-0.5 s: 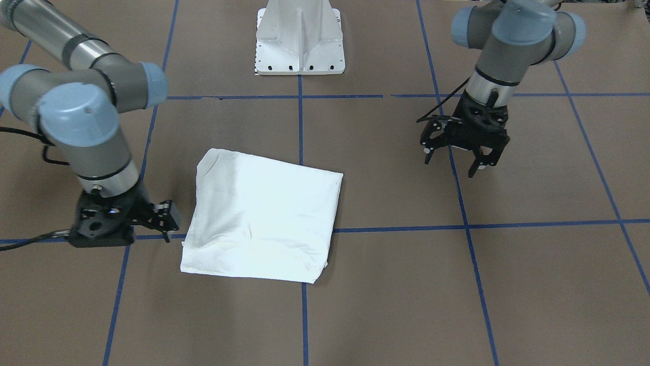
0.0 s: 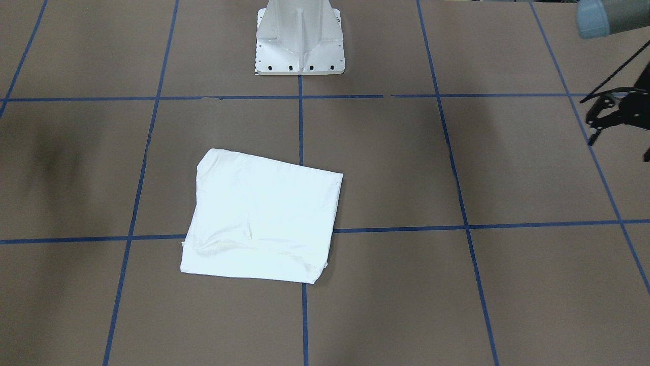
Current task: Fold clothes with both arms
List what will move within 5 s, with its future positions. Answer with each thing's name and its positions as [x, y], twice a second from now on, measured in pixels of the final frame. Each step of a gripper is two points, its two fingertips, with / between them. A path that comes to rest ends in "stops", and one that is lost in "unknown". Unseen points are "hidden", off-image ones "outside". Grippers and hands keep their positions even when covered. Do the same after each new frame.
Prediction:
robot's left gripper: [635, 160]/[586, 145] outside outside outside outside outside outside stops

